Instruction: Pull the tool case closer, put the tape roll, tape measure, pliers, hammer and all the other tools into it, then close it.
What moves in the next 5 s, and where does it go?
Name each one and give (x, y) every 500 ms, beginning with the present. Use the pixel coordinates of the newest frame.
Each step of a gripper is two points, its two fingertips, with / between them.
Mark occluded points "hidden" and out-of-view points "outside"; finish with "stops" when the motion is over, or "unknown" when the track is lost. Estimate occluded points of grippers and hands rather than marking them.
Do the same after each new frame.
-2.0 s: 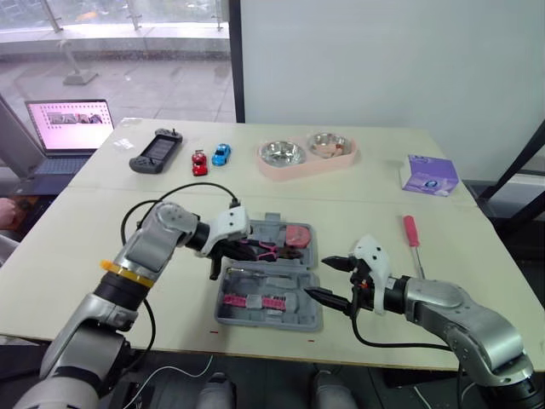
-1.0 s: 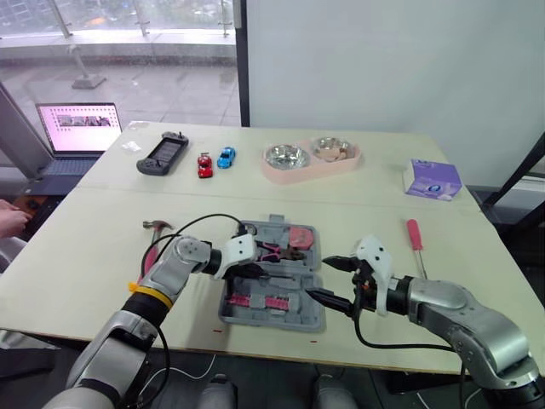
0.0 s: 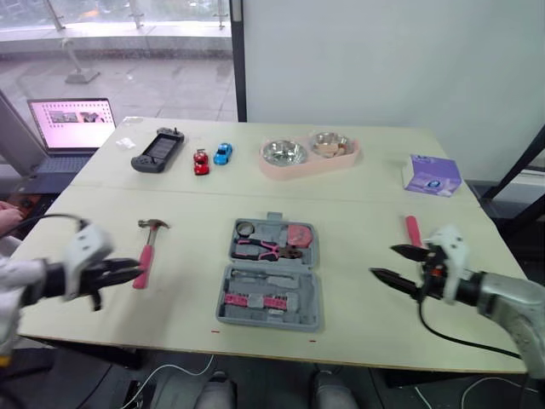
pink-handled hammer: (148, 251) (142, 255) (141, 256) (148, 251) (149, 250) (150, 250) (149, 250) (169, 245) (234, 266) (265, 273) (274, 282)
left gripper: (141, 262)/(144, 270) (42, 291)/(67, 313) (50, 295)/(82, 313) (114, 258)/(129, 254) (138, 235)/(154, 233) (144, 239)/(166, 241) (147, 242)/(167, 244) (191, 227)/(196, 231) (262, 261)/(261, 267) (286, 273)/(284, 278) (296, 284)/(294, 289)
right gripper: (390, 247)/(370, 269) (460, 274)/(436, 293) (435, 264)/(413, 284) (349, 239)/(336, 268) (318, 241)/(308, 275) (315, 244)/(305, 278) (316, 245)/(305, 279) (328, 249)/(315, 280) (357, 254)/(340, 281) (359, 262)/(341, 290) (362, 262)/(343, 291)

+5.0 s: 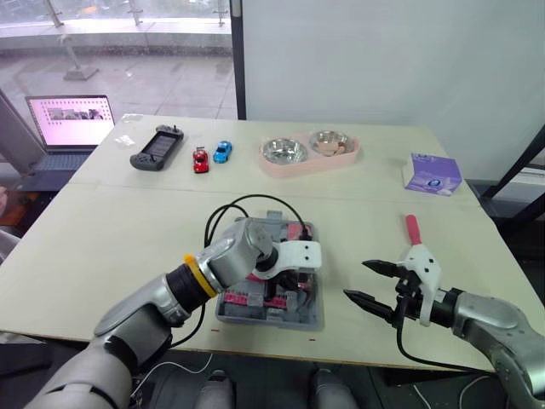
left gripper: (296, 284)/(294, 289) (293, 284)/(290, 289) (298, 285)/(295, 290) (295, 283)/(292, 288) (295, 283)/(292, 289) (295, 284)/(293, 289) (296, 284)/(293, 289) (289, 282)/(286, 287) (280, 282)/(278, 285) (274, 278)/(272, 281) (270, 281)/(268, 285)
right gripper: (362, 262)/(343, 291) (359, 262)/(340, 290) (355, 257)/(336, 285) (351, 257)/(331, 286) stops

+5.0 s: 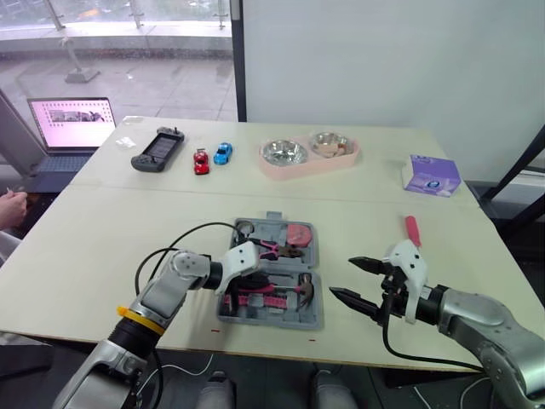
pink-handled screwdriver: (416, 245) (414, 250) (413, 253) (414, 251) (416, 248) (417, 247) (417, 247) (416, 247) (411, 244) (403, 238) (394, 232)
left gripper: (270, 281)/(268, 285) (271, 286)/(269, 290) (259, 290)/(259, 295) (198, 290)/(206, 303) (137, 289)/(153, 310) (91, 286)/(113, 313) (148, 277)/(169, 306) (204, 265)/(224, 299) (219, 257)/(239, 292) (221, 253)/(243, 288) (224, 249)/(246, 283)
right gripper: (348, 260)/(329, 288) (353, 262)/(333, 289) (362, 265)/(342, 291) (394, 271)/(373, 294) (427, 277)/(403, 297) (451, 281)/(426, 299) (425, 271)/(402, 275) (415, 249)/(387, 245) (412, 236)/(386, 235) (404, 234)/(386, 234) (396, 232)/(386, 234)

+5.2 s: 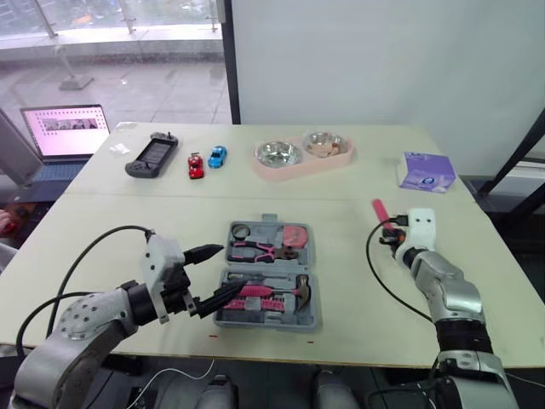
pink-handled screwdriver: (391, 229) (312, 238) (262, 295) (259, 311) (260, 313) stops
left gripper: (225, 247)/(247, 281) (197, 255)/(216, 290) (165, 283)/(173, 329) (165, 302)/(169, 353) (163, 302)/(169, 353) (162, 301)/(169, 352) (161, 300)/(169, 351) (160, 299)/(168, 348) (159, 298)/(168, 346) (161, 288)/(172, 329) (164, 265)/(181, 286)
right gripper: (393, 231)/(386, 233) (316, 236)/(310, 243) (263, 293)/(261, 299) (258, 308)/(256, 315) (258, 309)/(256, 316) (258, 311)/(256, 317) (257, 311)/(255, 317) (251, 308)/(250, 314) (246, 306)/(244, 310) (250, 292)/(249, 296) (257, 253)/(257, 257)

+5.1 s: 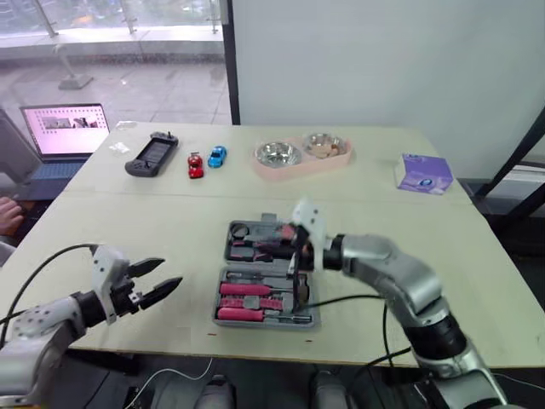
grey tool case: (267, 274) (270, 275) (274, 275) (278, 275) (275, 296) (273, 307) (272, 304) (272, 301) stops
pink-handled hammer: (266, 291) (269, 291) (272, 291) (276, 291) (274, 315) (272, 327) (272, 324) (271, 320) stops
pink-handled screwdriver: (262, 316) (266, 316) (269, 316) (272, 316) (270, 344) (269, 359) (269, 355) (269, 351) stops
thin tester screwdriver: (256, 275) (260, 275) (264, 275) (268, 275) (265, 297) (263, 309) (262, 306) (262, 303) stops
pink and black pliers: (263, 251) (267, 251) (271, 251) (275, 251) (272, 270) (270, 280) (269, 277) (268, 275) stops
pink tape measure: (294, 235) (298, 236) (302, 237) (307, 238) (304, 253) (302, 261) (301, 259) stops
black tape roll: (239, 231) (244, 231) (248, 230) (252, 230) (247, 246) (243, 255) (243, 253) stops
left gripper: (165, 260)/(183, 278) (188, 262)/(199, 276) (210, 265)/(215, 274) (232, 268)/(231, 272) (227, 289)/(225, 294) (224, 300)/(223, 304) (228, 295)/(226, 299) (231, 289)/(229, 293) (234, 286)/(231, 289) (217, 285)/(216, 288) (222, 297)/(221, 302)
right gripper: (258, 245)/(258, 250) (277, 251)/(276, 255) (295, 257)/(294, 261) (314, 262)/(313, 267) (313, 283)/(311, 287) (312, 293)/(310, 298) (310, 290)/(309, 294) (309, 287)/(307, 290) (310, 287)/(309, 290) (326, 279)/(324, 282) (333, 268)/(325, 277)

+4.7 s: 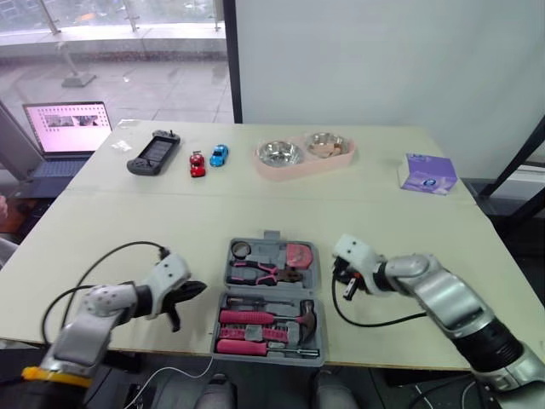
grey tool case: (270, 300) (272, 300) (272, 300) (266, 300) (263, 299) (261, 296) (261, 297) (263, 305) (264, 313) (265, 321) (266, 328)
pink tape measure: (299, 255) (301, 255) (301, 255) (294, 255) (291, 253) (290, 248) (291, 248) (295, 265) (299, 278) hidden hidden
black tape roll: (240, 249) (243, 248) (243, 249) (237, 250) (233, 251) (228, 244) (228, 243) (226, 258) (225, 270) hidden hidden
left gripper: (206, 285)/(205, 288) (232, 305)/(231, 311) (245, 319)/(244, 323) (241, 322)/(239, 326) (240, 323)/(238, 328) (239, 324)/(238, 328) (214, 307)/(213, 310) (187, 305)/(187, 309) (165, 303)/(165, 307) (162, 299)/(162, 302) (160, 296)/(159, 299)
right gripper: (336, 273)/(334, 276) (331, 265)/(320, 278) (317, 258)/(313, 263) (301, 252)/(308, 258) (290, 245)/(303, 258) (289, 243)/(298, 251) (288, 243)/(297, 250) (300, 252)/(300, 263) (315, 260)/(308, 277) (343, 267)/(338, 297) (364, 272)/(362, 312)

